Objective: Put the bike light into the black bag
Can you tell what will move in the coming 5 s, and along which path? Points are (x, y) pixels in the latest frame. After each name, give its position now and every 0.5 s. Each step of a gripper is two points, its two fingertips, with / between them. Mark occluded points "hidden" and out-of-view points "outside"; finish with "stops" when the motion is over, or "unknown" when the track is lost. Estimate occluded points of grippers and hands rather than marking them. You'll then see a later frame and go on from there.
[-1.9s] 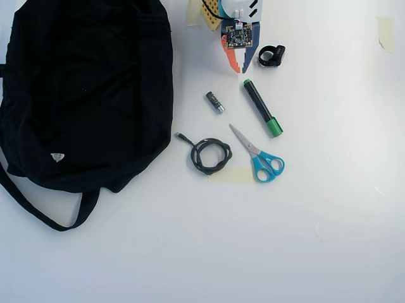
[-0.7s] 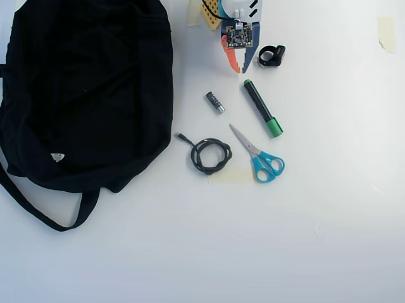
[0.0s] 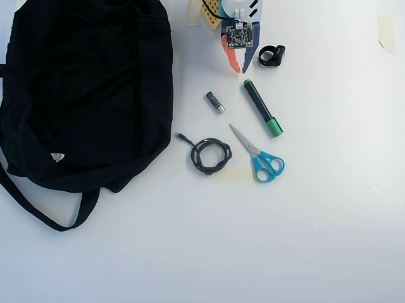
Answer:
gripper with orange and blue fingers: (239, 73)/(244, 73) (246, 81)/(251, 81) (269, 96)/(275, 95) (276, 134)/(284, 134) (266, 169)/(274, 169) (256, 141)/(263, 142) (261, 83)/(267, 83) (254, 73)/(259, 73) (258, 70)/(263, 68) (268, 64)/(271, 61) (272, 60)/(275, 56)

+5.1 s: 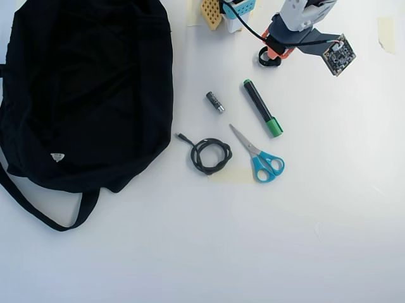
black bike light with strap: (272, 56) (272, 56) (272, 56) (272, 56) (272, 56) (272, 56) (272, 56) (273, 56) (276, 56) (290, 56) (305, 57)
gripper with orange and blue fingers: (271, 59)/(275, 56) (269, 66)/(272, 62) (262, 64)/(266, 60) (263, 65)/(267, 60) (262, 66)/(268, 59) (256, 73)/(268, 59) (253, 76)/(267, 59) (252, 77)/(266, 59) (254, 77)/(269, 59) (272, 73)/(283, 59) (289, 68)/(297, 60)

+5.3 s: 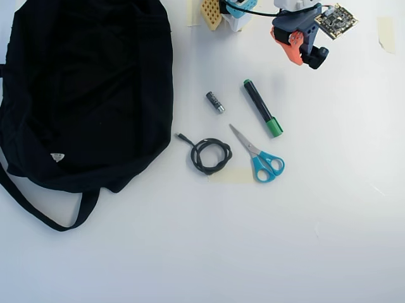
black bike light with strap: (314, 57) (301, 56) (282, 90) (210, 114) (151, 94) (93, 75) (86, 70) (92, 69) stops
gripper with orange and blue fingers: (300, 65)/(306, 60) (285, 62)/(293, 58) (265, 95)/(274, 92) (194, 112)/(202, 112) (142, 87)/(148, 91) (90, 63)/(94, 70) (159, 77)/(164, 82) (259, 102)/(266, 102) (248, 87)/(254, 87) (237, 73)/(241, 73) (236, 73)/(240, 73)

